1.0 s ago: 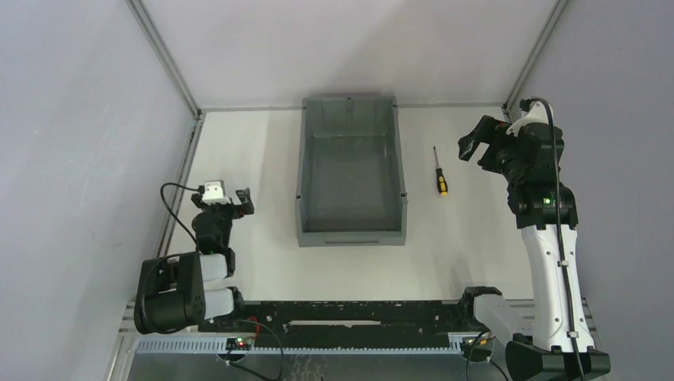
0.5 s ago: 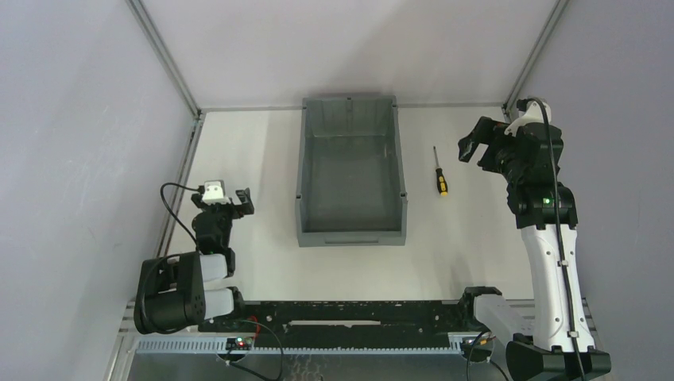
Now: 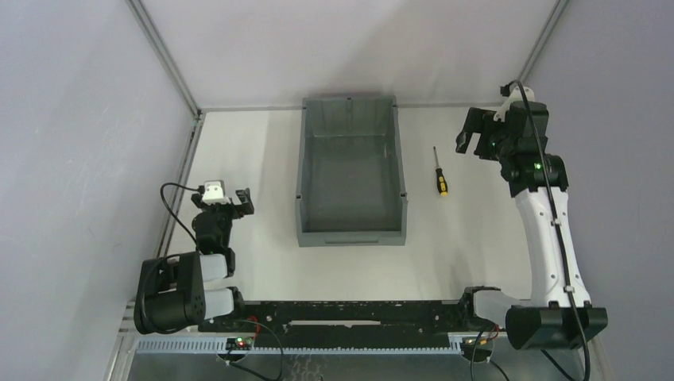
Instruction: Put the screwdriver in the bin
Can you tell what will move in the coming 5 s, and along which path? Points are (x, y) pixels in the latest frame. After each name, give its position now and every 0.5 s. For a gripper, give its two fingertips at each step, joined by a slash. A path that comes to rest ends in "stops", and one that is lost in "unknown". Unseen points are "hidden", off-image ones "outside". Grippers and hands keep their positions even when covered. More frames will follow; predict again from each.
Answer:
black and yellow screwdriver: (440, 175) (440, 175) (440, 175) (440, 175) (440, 175) (441, 176) (442, 176) (439, 176) (437, 161) (434, 142) (423, 110)
right gripper: (460, 150)/(479, 156) (452, 147)/(471, 150) (440, 158)/(463, 161) (435, 170)/(456, 173) (433, 179)/(451, 181) (436, 181)/(449, 182) (438, 183)/(447, 182) (436, 184)/(445, 183) (435, 167)/(442, 169) (431, 147)/(438, 150) (420, 115)/(429, 120)

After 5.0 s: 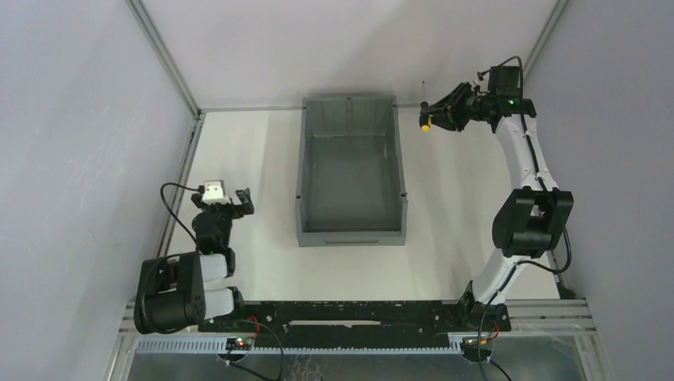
black and yellow screwdriver: (424, 111) (389, 104) (367, 129) (351, 154) (351, 167) (351, 175) stops
right gripper: (421, 116)/(430, 120) (386, 105)/(396, 111) (364, 131)/(372, 135) (348, 157)/(356, 159) (345, 170)/(355, 172) (343, 171)/(356, 175) (339, 160)/(355, 165) (335, 149)/(355, 154) (374, 127)/(394, 135) (424, 114)/(444, 121) (435, 141)/(454, 149)

